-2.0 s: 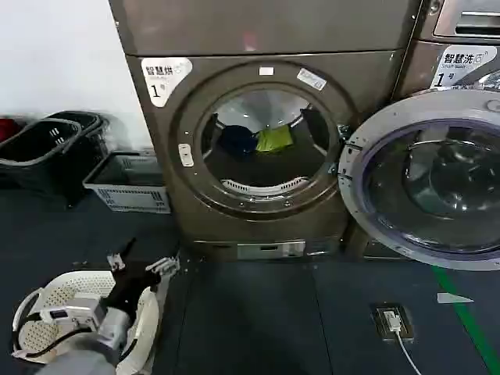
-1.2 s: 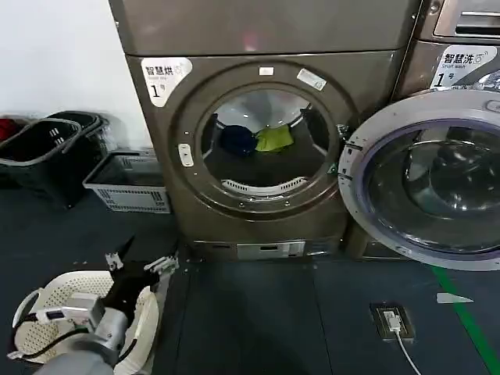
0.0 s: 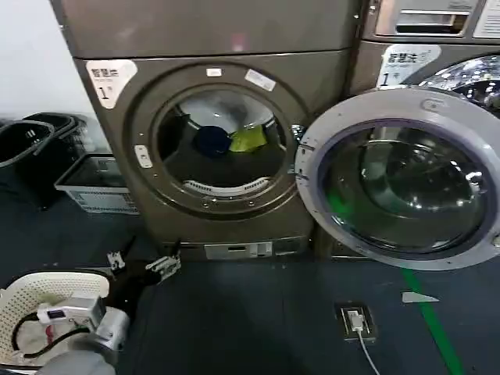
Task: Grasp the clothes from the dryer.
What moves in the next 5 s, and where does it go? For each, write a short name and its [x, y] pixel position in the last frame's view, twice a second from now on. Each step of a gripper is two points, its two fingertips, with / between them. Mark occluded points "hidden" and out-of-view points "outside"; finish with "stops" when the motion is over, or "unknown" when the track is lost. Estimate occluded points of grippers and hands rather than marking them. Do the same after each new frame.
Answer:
dark blue garment: [212, 141] [205, 141] [196, 141] [195, 143] [194, 147] [193, 152] [192, 158] [188, 164] [187, 171] [183, 181] hidden

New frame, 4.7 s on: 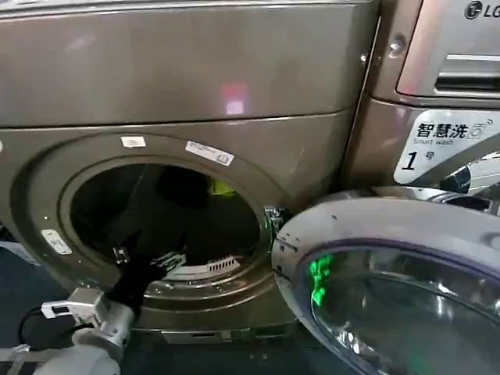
robot's left gripper: [147, 233]/[180, 235] [146, 232]/[179, 235] [146, 232]/[179, 235] [151, 220]/[183, 223] [171, 193]/[198, 196] [186, 170]/[210, 172] [195, 157]/[216, 160] [210, 166]/[228, 175] [211, 175]/[223, 191] [193, 179]/[199, 198] [184, 195]/[188, 214]

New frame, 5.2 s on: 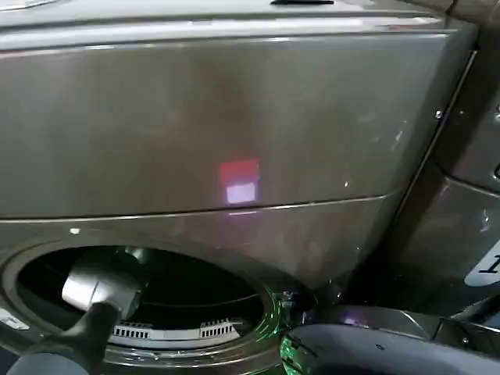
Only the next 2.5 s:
robot's left gripper: [185, 205]/[186, 211] [186, 210]/[186, 210] [202, 198]/[202, 198] [208, 181]/[208, 181] [197, 176]/[197, 176] [187, 180]/[187, 180]

